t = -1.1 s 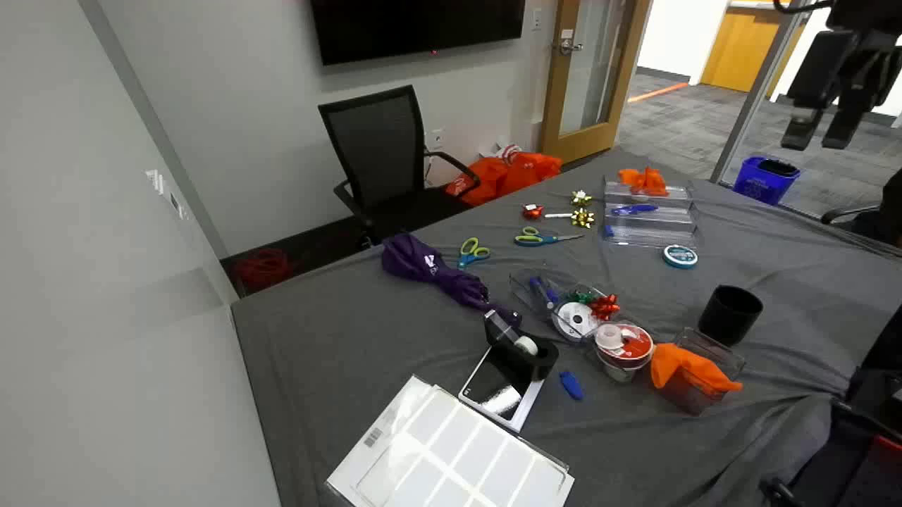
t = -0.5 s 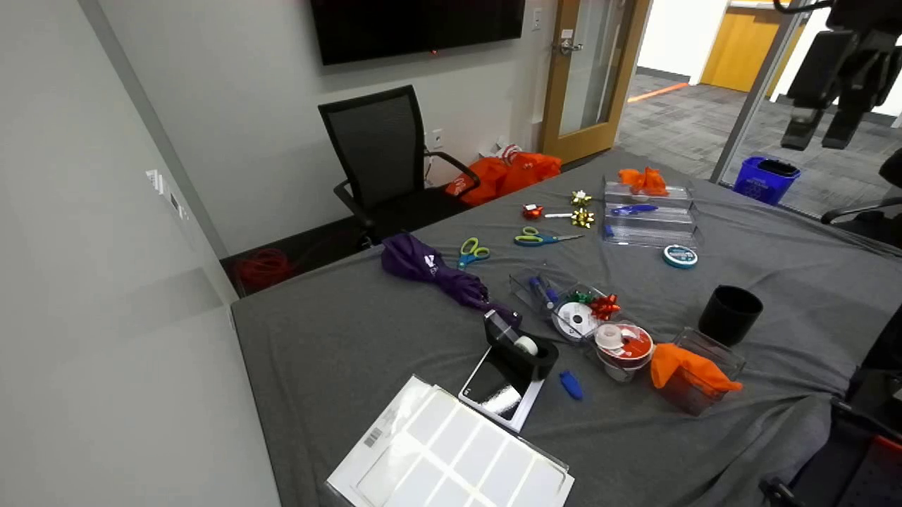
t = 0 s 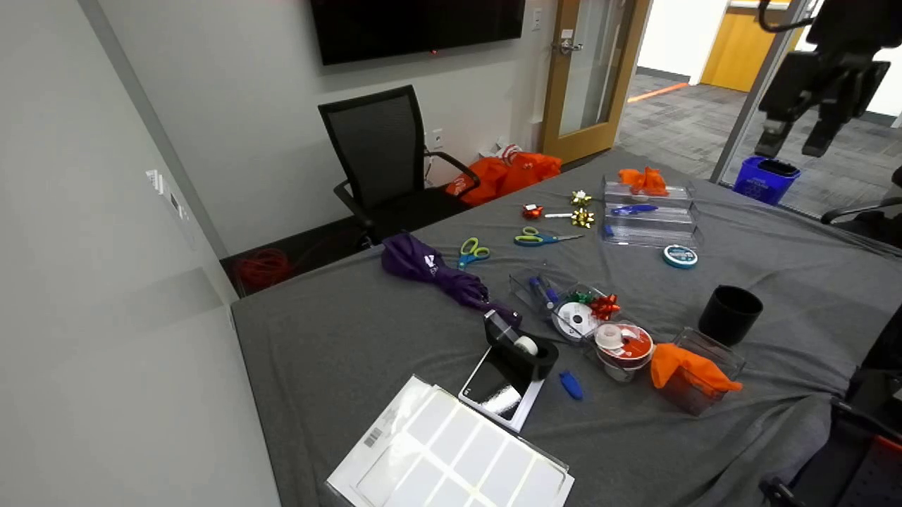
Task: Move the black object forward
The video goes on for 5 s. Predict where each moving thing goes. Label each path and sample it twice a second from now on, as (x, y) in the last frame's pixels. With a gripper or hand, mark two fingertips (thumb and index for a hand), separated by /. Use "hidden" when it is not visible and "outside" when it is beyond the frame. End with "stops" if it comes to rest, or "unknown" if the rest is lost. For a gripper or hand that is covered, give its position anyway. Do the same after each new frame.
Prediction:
black cup: (729, 315) (729, 315) (729, 315) (729, 315) (729, 315) (729, 315) (729, 315) (729, 315) (729, 315) (728, 314) (712, 294)
gripper: (808, 150)/(766, 152) (780, 202)/(725, 205) (768, 216)/(715, 214) (764, 217)/(714, 215) (766, 243)/(718, 242) (748, 268)/(704, 268) (739, 283)/(696, 285) (735, 294)/(693, 297) (730, 303)/(693, 307) (719, 306)/(702, 308) (705, 302)/(697, 303)

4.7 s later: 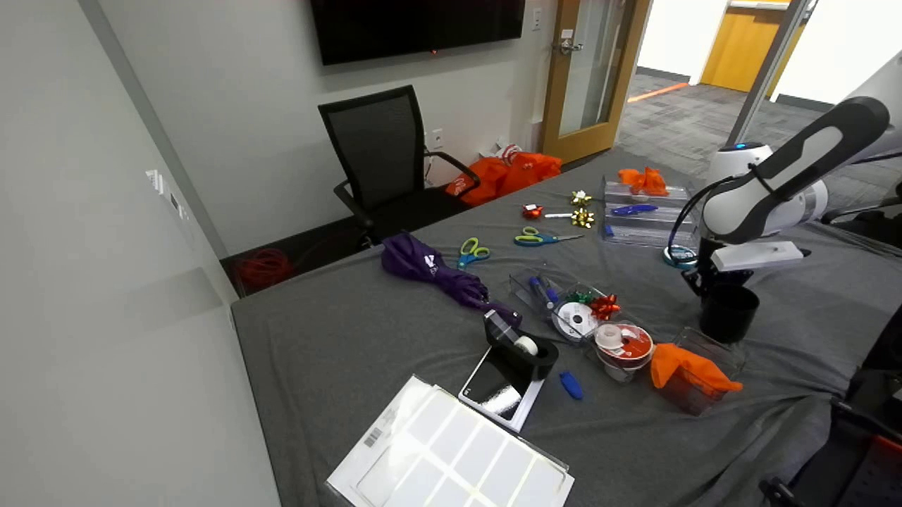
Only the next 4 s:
black cup: (727, 313) (699, 277) (669, 227) (615, 200) (574, 215) (566, 230) (560, 238) stops
white tape roll: hidden hidden (868, 156) (818, 184) (808, 213) (808, 211) (809, 210) hidden hidden
human hand: outside (885, 162)/(886, 141) (848, 169)/(841, 151) (811, 197)/(796, 182) (812, 218)/(793, 210) (812, 217)/(795, 208) (812, 217)/(796, 207) outside outside
gripper: (714, 306)/(706, 307) (687, 286)/(680, 286) (660, 229)/(652, 226) (619, 206)/(612, 203) (587, 223)/(582, 219) (581, 236)/(576, 233) (584, 231)/(571, 222) (592, 221)/(566, 205) unknown

